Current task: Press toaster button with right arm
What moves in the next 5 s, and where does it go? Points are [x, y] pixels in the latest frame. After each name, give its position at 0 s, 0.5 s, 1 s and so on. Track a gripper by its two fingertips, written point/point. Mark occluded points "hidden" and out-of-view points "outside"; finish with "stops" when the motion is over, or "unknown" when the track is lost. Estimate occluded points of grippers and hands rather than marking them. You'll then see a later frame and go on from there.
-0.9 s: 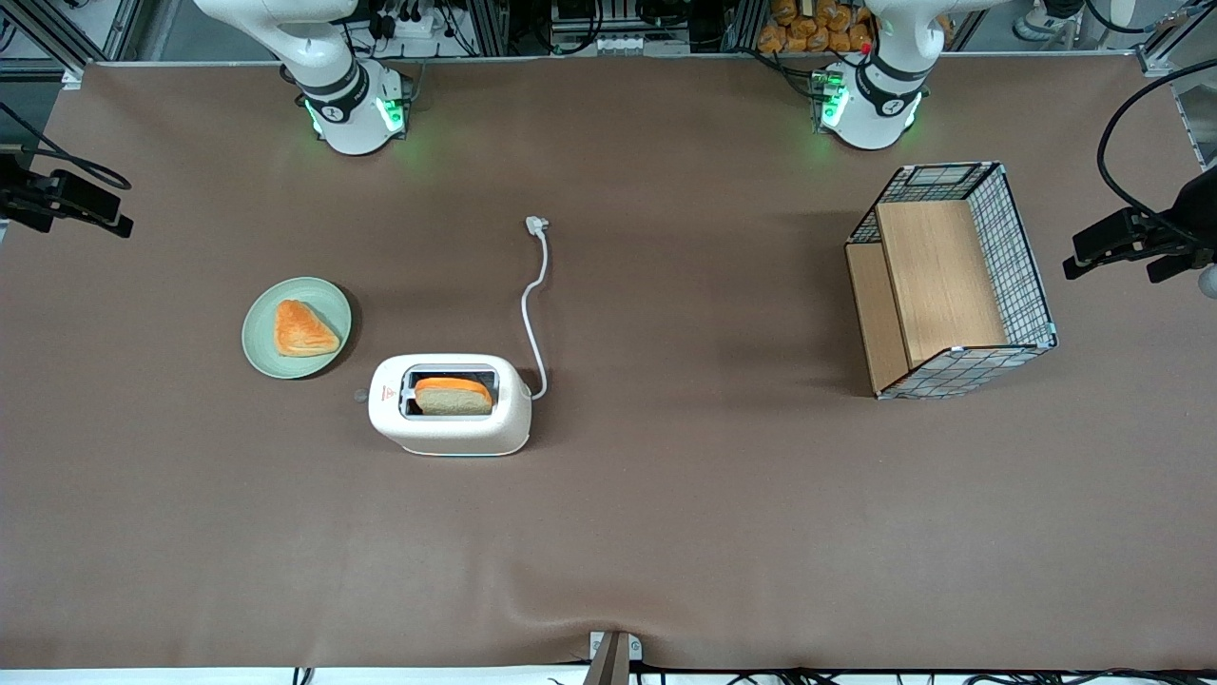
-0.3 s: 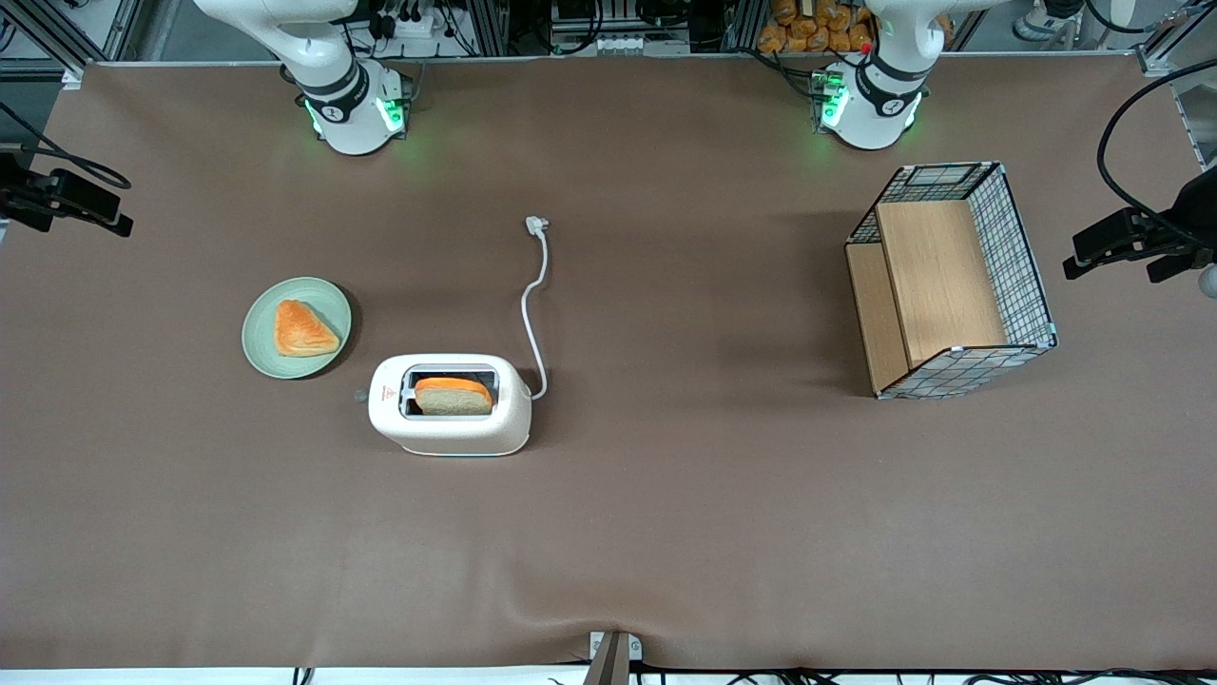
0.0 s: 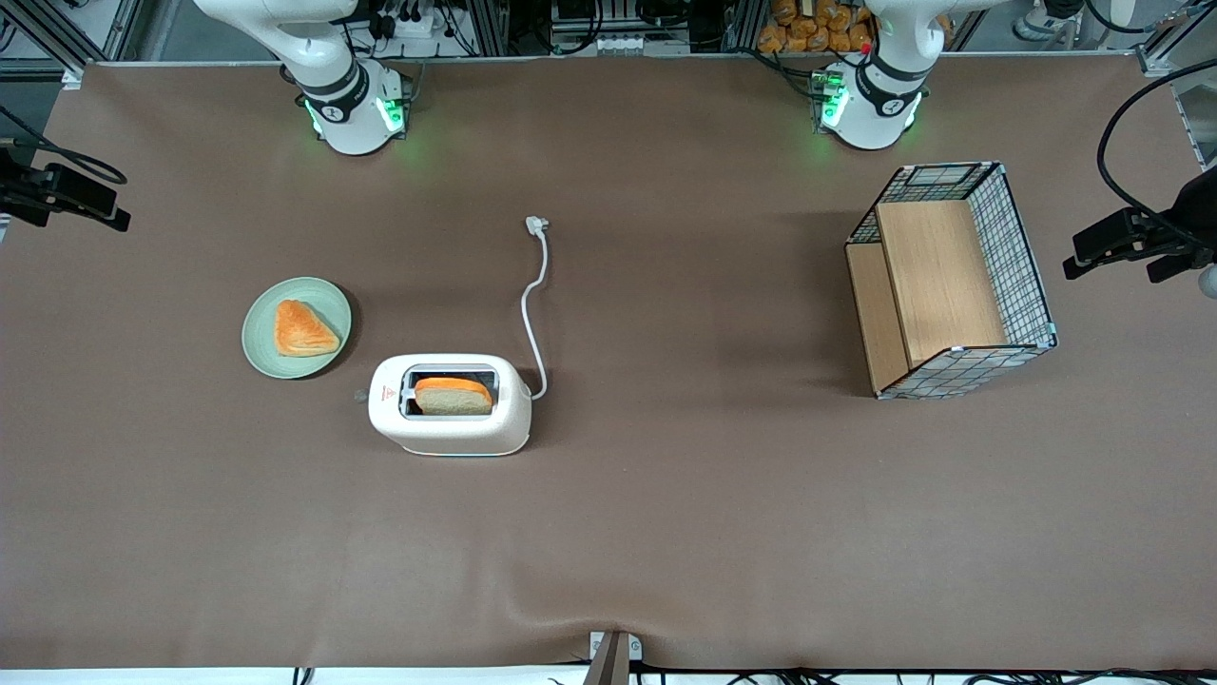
gripper: [53, 220]/[127, 224] [118, 253]/[186, 252] [209, 301]/[263, 299] [266, 340]/[309, 340] [337, 365]/[346, 365] [352, 379]/[352, 379] [363, 390]/[364, 390] [371, 394]/[372, 394] stops

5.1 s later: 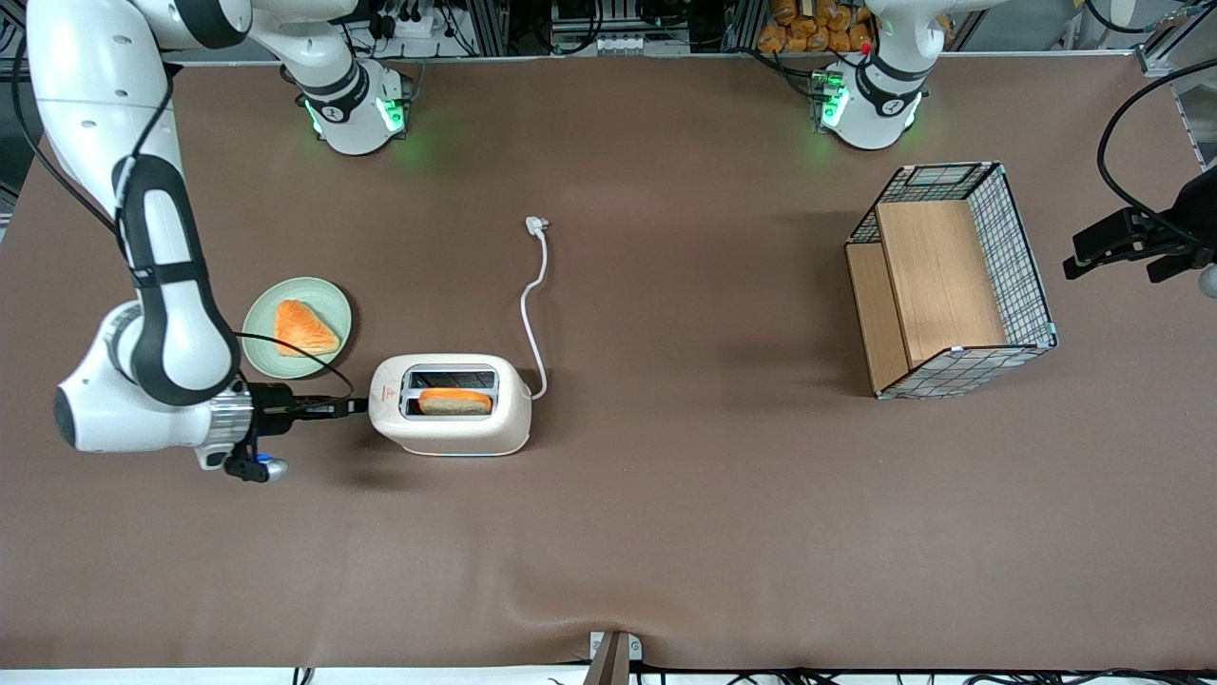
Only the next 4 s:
gripper: [365, 404]/[365, 404] [297, 397]/[316, 395] [201, 374]/[256, 365] [129, 324]/[196, 315] [83, 280]/[155, 276] [60, 270]/[134, 268] [49, 253]/[124, 254] stops

